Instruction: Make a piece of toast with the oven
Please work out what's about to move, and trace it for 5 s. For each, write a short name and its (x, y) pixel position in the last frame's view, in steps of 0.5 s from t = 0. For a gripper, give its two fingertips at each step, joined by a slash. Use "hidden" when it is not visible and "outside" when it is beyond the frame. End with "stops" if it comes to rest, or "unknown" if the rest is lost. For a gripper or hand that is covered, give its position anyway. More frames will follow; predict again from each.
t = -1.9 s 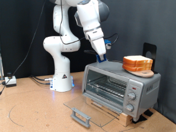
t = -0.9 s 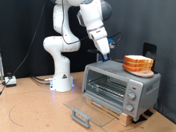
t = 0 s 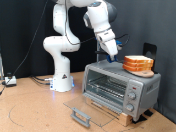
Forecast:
spatula with black handle and blue block: (115, 58) (118, 59) (119, 59) (119, 59) (119, 59) (122, 58) (122, 58) (122, 58) (120, 58) (118, 57) (107, 57)
slice of white bread: (139, 59) (139, 59) (139, 59) (139, 59) (138, 59) (138, 59) (138, 58) (138, 58) (136, 56) (134, 55) (123, 55)
gripper: (112, 60)/(110, 58) (115, 60)/(113, 59) (116, 60)/(115, 57) (115, 59)/(113, 57) (114, 61)/(112, 59) (119, 60)/(116, 58) (121, 59)/(118, 58) (120, 60)/(118, 58) (116, 59)/(115, 57) (114, 59)/(113, 57) (103, 59)/(102, 57)

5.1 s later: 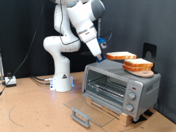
spatula with black handle and blue block: (104, 57) (88, 56) (76, 56) (70, 64) (66, 79) (71, 85) (83, 85) (84, 84) (86, 84) stops
slice of white bread: (121, 56) (106, 54) (94, 55) (88, 64) (83, 80) (87, 85) (99, 85) (102, 85) (105, 85) (107, 85) (108, 84)
gripper: (100, 59)/(99, 57) (84, 58)/(84, 56) (69, 57)/(69, 55) (66, 66)/(67, 64) (61, 82)/(62, 79) (67, 88)/(66, 85) (83, 87)/(80, 85) (92, 85)/(89, 83) (90, 86)/(86, 84) (82, 85)/(78, 83) (83, 85)/(79, 83)

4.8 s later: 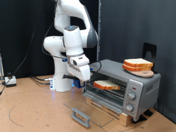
spatula with black handle and blue block: (83, 83) (89, 82) (89, 83) (76, 83) (79, 76) (81, 69) (92, 59) (101, 53) (101, 55) (102, 56) (104, 58)
slice of white bread: (106, 85) (111, 84) (113, 84) stops
gripper: (81, 85)/(78, 83) (88, 85)/(84, 82) (88, 85)/(85, 83) (73, 85)/(71, 83) (76, 81)/(74, 79) (80, 68)/(77, 67) (91, 62)/(89, 60) (102, 55)/(98, 53) (101, 56)/(96, 54) (104, 58)/(99, 57) (106, 59)/(101, 58)

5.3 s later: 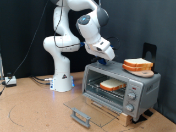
gripper: (106, 61)/(101, 60) (108, 62)/(103, 60) (112, 60)/(102, 58) (111, 50)/(101, 50) (102, 51)/(94, 50) (88, 51)/(82, 49) (79, 53)/(73, 51) (81, 55)/(83, 49) (78, 57)/(84, 47) (66, 65)/(75, 54) (62, 73)/(72, 61)

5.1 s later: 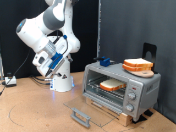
glass oven door with grey handle: (92, 110) (92, 110) (92, 110) (92, 110) (92, 110) (92, 110) (92, 110) (92, 109) (93, 103) (95, 98) (98, 93)
gripper: (61, 75)/(71, 62) (56, 83)/(66, 71) (60, 86)/(67, 73) (59, 90)/(66, 76) (56, 99)/(63, 86) (55, 109)/(63, 95) (63, 110)/(69, 97) (71, 104)/(76, 91) (71, 94)/(73, 80) (75, 88)/(77, 74) (81, 83)/(83, 70)

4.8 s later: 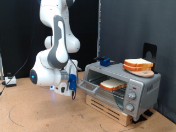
glass oven door with grey handle: (97, 94) (99, 92) (102, 90) (105, 87) stops
gripper: (78, 85)/(81, 71) (86, 80)/(88, 67) (89, 77)/(91, 64) (78, 82)/(82, 69) (75, 84)/(80, 71) (78, 90)/(82, 75) (78, 88)/(81, 72) (77, 92)/(80, 76) (87, 100)/(90, 83) (92, 106)/(96, 89) (102, 110)/(106, 92)

